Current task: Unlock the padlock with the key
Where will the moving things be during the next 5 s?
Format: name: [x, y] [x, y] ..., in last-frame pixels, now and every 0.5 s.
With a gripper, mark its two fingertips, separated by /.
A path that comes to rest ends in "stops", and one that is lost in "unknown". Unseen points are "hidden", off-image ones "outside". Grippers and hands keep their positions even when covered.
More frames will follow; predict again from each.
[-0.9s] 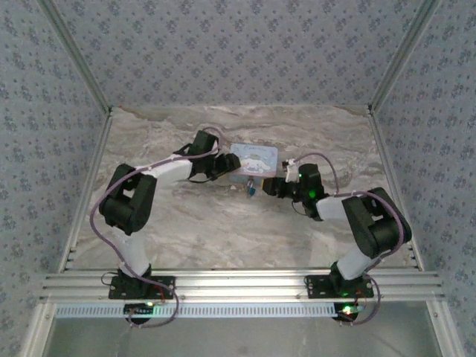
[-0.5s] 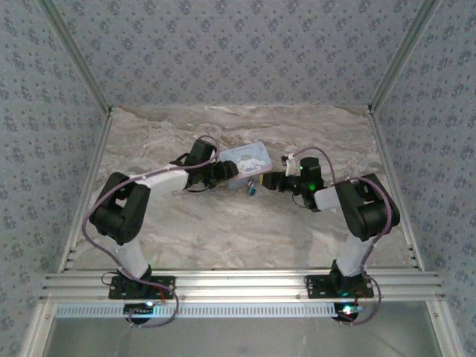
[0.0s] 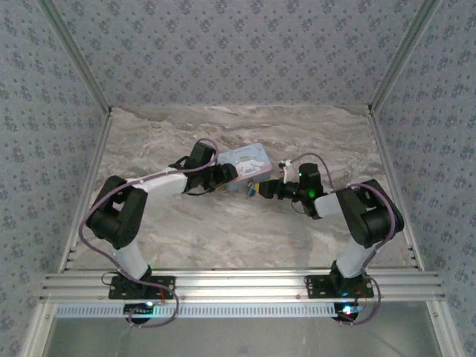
small blue padlock with key: [251, 191] [251, 191] [251, 191] [250, 191] [251, 190] [256, 186] [262, 182] [269, 186] [277, 210] [278, 230] [277, 234]
robot's left gripper: [223, 183]/[235, 176] [223, 184]/[235, 176] [222, 183]/[235, 176] [223, 184]/[235, 176] [222, 184]/[234, 177] [222, 186]/[234, 178] [217, 186]/[232, 177] [190, 169]/[211, 160] [160, 171]/[183, 159] stops
robot's right gripper: [256, 185]/[264, 183] [248, 185]/[255, 184] [246, 185]/[251, 184] [249, 186]/[251, 186] [251, 185]/[251, 185] [255, 183]/[255, 183] [264, 179]/[264, 179] [272, 180]/[272, 180] [280, 206]/[280, 206] [281, 229]/[281, 229] [275, 225]/[280, 226]

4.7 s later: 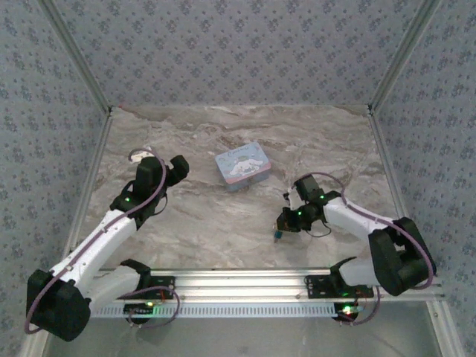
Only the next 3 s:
robot's left gripper: [158, 173]/[180, 160] [157, 173]/[180, 160] [123, 156]/[151, 145] [123, 168]/[151, 160] [129, 178]/[156, 174] [136, 174]/[162, 173] [138, 172]/[163, 171]
robot's right gripper: [278, 228]/[278, 228] [280, 211]/[287, 212] [313, 169]/[338, 174] [325, 173]/[351, 178] [318, 172]/[343, 174] stops

